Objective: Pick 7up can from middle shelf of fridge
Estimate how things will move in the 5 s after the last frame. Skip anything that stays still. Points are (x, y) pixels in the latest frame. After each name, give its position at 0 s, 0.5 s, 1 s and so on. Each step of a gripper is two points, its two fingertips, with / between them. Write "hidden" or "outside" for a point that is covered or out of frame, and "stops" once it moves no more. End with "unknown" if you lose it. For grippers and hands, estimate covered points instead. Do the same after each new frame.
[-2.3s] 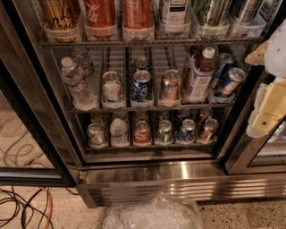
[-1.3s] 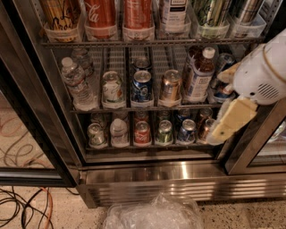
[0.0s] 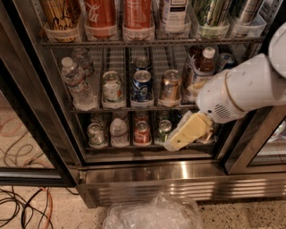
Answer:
robot gripper with yellow fingers: (166, 147)/(188, 89) (141, 160)/(166, 99) (124, 165)/(152, 104) (111, 167)/(144, 106) (97, 168)/(135, 109) (92, 157)/(142, 111) (99, 143)/(155, 115) (85, 135)/(147, 110) (79, 128)/(144, 107) (71, 120)/(138, 103) (59, 116)/(127, 99)

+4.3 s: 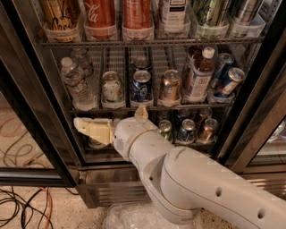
robot gripper with yellow fingers: (75, 121)/(142, 105) (63, 118)/(131, 101) (61, 115)/(128, 99) (64, 111)/(131, 98) (70, 103)/(135, 96) (71, 103)/(130, 97) (71, 103)/(126, 97) (73, 102)/(124, 97) (77, 100)/(124, 95) (82, 96)/(123, 93) (86, 95)/(125, 91)

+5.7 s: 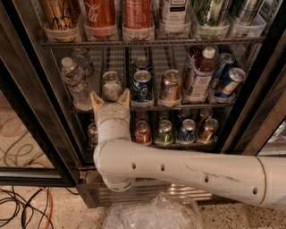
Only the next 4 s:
white 7up can: (113, 88) (113, 88) (113, 88) (112, 88) (112, 88) (112, 88) (114, 81) (118, 83) (122, 85)
robot gripper with yellow fingers: (92, 92)/(127, 89) (94, 90)/(127, 87) (96, 89)/(127, 85) (95, 89)/(127, 85) (98, 89)/(126, 85) (99, 89)/(126, 85) (101, 82)/(128, 79) (104, 84)/(132, 83) (108, 86)/(136, 86)

